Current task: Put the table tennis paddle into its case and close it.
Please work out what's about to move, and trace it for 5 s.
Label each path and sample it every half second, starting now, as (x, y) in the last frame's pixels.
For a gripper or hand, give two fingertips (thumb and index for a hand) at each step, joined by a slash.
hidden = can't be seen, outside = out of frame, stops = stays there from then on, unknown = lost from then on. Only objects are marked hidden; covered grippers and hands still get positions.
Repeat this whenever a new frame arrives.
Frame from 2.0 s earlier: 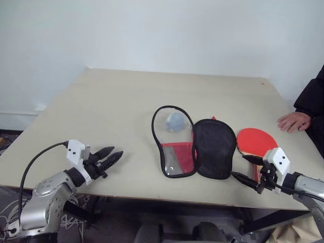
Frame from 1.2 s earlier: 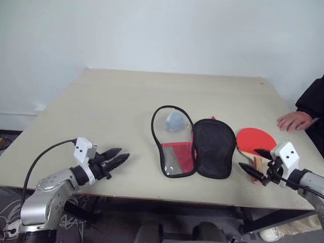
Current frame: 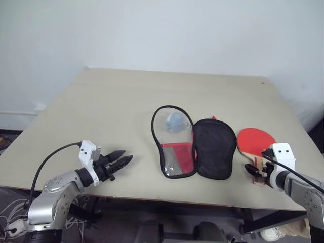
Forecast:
red table tennis paddle: (257, 149) (257, 149) (251, 145) (238, 140) (220, 137) (209, 132) (209, 130) (209, 134) (212, 140) (207, 138) (205, 138)
red and black paddle case: (193, 145) (193, 145) (186, 145) (186, 145) (186, 145) (185, 145) stops
blue and white plush zipper charm: (175, 122) (175, 122) (170, 121) (170, 121) (170, 121) (170, 121) (170, 121) (170, 121) (170, 121) (168, 121) (167, 121)
right gripper: (262, 157)/(245, 165) (261, 162)/(248, 168) (261, 160)/(252, 162) (249, 156)/(240, 158) (233, 153)/(225, 155) (222, 146)/(214, 148) (219, 142)/(211, 144) (221, 148)/(213, 151) (223, 154)/(215, 157) (216, 149)/(208, 152) (213, 144)/(204, 148)
human hand: outside outside (322, 143)/(318, 139) (321, 142)/(318, 138) (321, 142)/(318, 137) (319, 141)/(316, 137) (319, 141)/(316, 137) (319, 141)/(315, 137) (317, 140)/(313, 136) (314, 140)/(310, 135) (313, 139)/(309, 135)

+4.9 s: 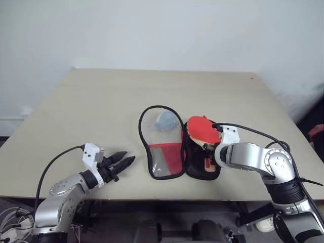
red and black paddle case: (182, 146) (184, 146) (185, 145) (189, 145) (202, 144) (208, 147) stops
left gripper: (128, 151)/(135, 156) (130, 149)/(136, 152) (133, 146)/(137, 148) (148, 147)/(150, 148) (183, 154)/(187, 157) (183, 152)/(186, 155) (190, 156)/(192, 159) (189, 154)/(192, 157) (192, 154)/(195, 157) (195, 155)/(198, 158) (197, 155)/(199, 158)
right gripper: (212, 146)/(203, 149) (216, 136)/(207, 145) (221, 125)/(211, 141) (226, 117)/(216, 137) (228, 114)/(219, 134) (235, 111)/(226, 132) (230, 113)/(222, 134) (227, 116)/(219, 136) (225, 118)/(217, 138) (224, 119)/(216, 139) (223, 119)/(215, 139)
human hand: (313, 139)/(309, 135) outside outside outside (305, 119)/(300, 119) outside outside (299, 119)/(294, 118) stops

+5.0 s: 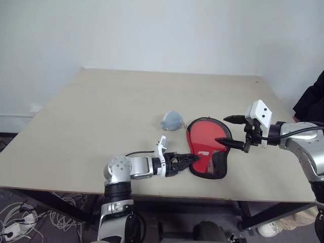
left gripper: (197, 155)/(199, 158) (204, 156)/(194, 165) (204, 155)/(194, 165) (204, 153)/(195, 165) (202, 152)/(194, 165) (204, 152)/(195, 165) (204, 152)/(195, 164) (206, 152)/(196, 164) (206, 155)/(198, 164) (204, 160)/(201, 164) (204, 160)/(202, 163)
right gripper: (223, 119)/(215, 139) (223, 119)/(213, 139) (221, 119)/(212, 138) (221, 120)/(212, 139) (221, 120)/(212, 138) (221, 120)/(212, 138) (224, 124)/(214, 143) (227, 127)/(217, 146) (228, 128)/(217, 146) (226, 127)/(216, 145) (225, 126)/(215, 144)

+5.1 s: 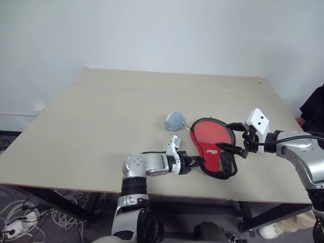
red table tennis paddle: (214, 142) (211, 142) (196, 153) (185, 172) (180, 179) stops
red and black paddle case: (214, 148) (212, 148) (197, 161) (185, 181) (180, 190) stops
blue and white plush zipper charm: (174, 121) (172, 121) (164, 125) (156, 140) (153, 144) stops
left gripper: (205, 160)/(202, 163) (202, 161)/(200, 164) (184, 178)/(182, 181) (167, 202)/(165, 207) (159, 213)/(157, 217) (159, 215)/(157, 219) (153, 201)/(151, 205) (150, 164)/(157, 168) (173, 156)/(186, 174) (180, 162)/(188, 174) (187, 166)/(190, 171)
right gripper: (225, 126)/(215, 144) (225, 125)/(215, 143) (223, 126)/(214, 144) (221, 126)/(213, 144) (221, 127)/(213, 145) (221, 127)/(212, 145) (219, 127)/(210, 145) (216, 126)/(207, 144) (205, 113)/(195, 131) (184, 116)/(175, 133) (164, 122)/(156, 139)
human hand: (300, 125)/(296, 119) (297, 122)/(292, 117) (291, 119)/(286, 113) stops

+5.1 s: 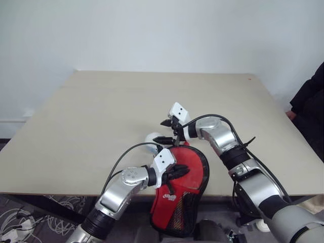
blue and white plush zipper charm: (155, 143) (155, 143) (155, 143) (154, 143) (153, 143) (154, 142) (157, 138) (164, 129) (176, 124) (189, 123) (196, 126)
right gripper: (160, 124)/(152, 140) (156, 130)/(149, 145) (153, 134)/(147, 148) (153, 135)/(147, 147) (152, 136)/(147, 144) (152, 137)/(151, 141) (155, 133)/(154, 137) (161, 125)/(160, 128) (172, 120)/(171, 124) (186, 119)/(185, 123) (196, 121)/(195, 125)

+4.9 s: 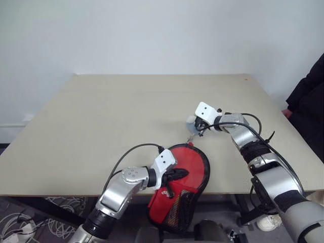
blue and white plush zipper charm: (195, 125) (198, 128) (209, 130) (215, 138) (222, 147) (227, 154) (228, 167) (225, 183) (219, 197) (211, 210) (206, 219)
right gripper: (195, 121)/(195, 125) (198, 124)/(197, 127) (209, 125)/(208, 128) (216, 132)/(215, 137) (223, 140)/(222, 146) (229, 146)/(227, 153) (231, 161)/(232, 169) (229, 178)/(232, 188) (225, 192)/(229, 204) (218, 206)/(223, 219) (212, 214)/(217, 227)

